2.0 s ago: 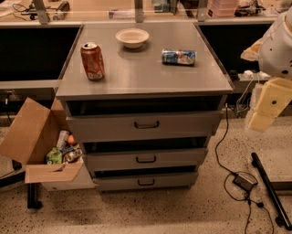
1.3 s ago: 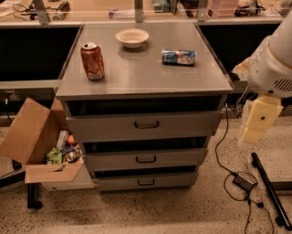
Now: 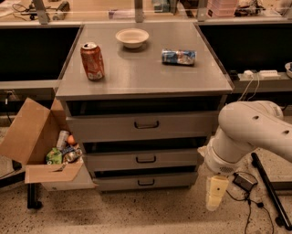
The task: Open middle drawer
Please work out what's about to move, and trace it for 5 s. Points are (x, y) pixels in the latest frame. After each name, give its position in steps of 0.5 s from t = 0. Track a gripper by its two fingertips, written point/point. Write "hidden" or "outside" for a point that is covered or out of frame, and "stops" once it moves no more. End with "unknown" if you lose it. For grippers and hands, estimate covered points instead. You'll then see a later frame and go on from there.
robot gripper: (198, 150)/(211, 209) (191, 157)/(204, 210) (187, 162)/(200, 207) (185, 159)/(199, 202) (180, 150)/(195, 191) (178, 145)/(192, 184) (176, 147)/(188, 183) (174, 150)/(181, 175) (174, 154)/(177, 165) stops

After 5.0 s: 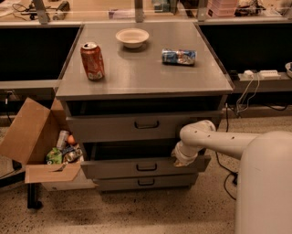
gray middle drawer: (146, 159) (146, 159) (146, 159) (146, 160) (146, 160) (146, 160) (146, 160) (146, 161) (146, 165) (146, 168) (146, 170)
robot gripper: (172, 155)/(175, 165) (172, 155)/(175, 165) (172, 155)/(175, 165) (171, 153)/(179, 175) (169, 146)/(184, 183) (172, 149)/(185, 187) (175, 153)/(186, 190) (174, 157)/(181, 183) (176, 165)/(179, 176) (176, 170)/(180, 182) (177, 173)/(180, 185)

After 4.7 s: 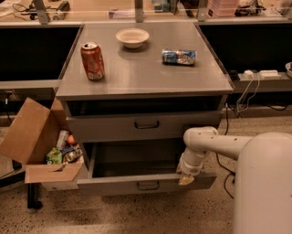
robot gripper: (177, 172)/(180, 184) (177, 173)/(180, 185) (177, 174)/(180, 186) (177, 174)/(180, 187) (177, 175)/(181, 189) (177, 172)/(187, 202) (176, 166)/(190, 203) (176, 161)/(193, 201) (176, 162)/(195, 202) (175, 166)/(196, 205) (177, 171)/(195, 205)

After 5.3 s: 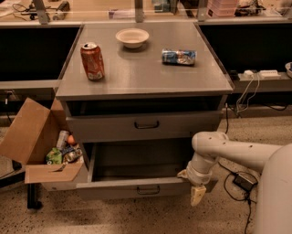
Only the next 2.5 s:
gray middle drawer: (146, 171) (146, 173) (147, 176) stops
robot gripper: (178, 175)/(193, 205) (179, 179)/(189, 198) (180, 183)/(188, 197) (182, 186)/(188, 199) stops

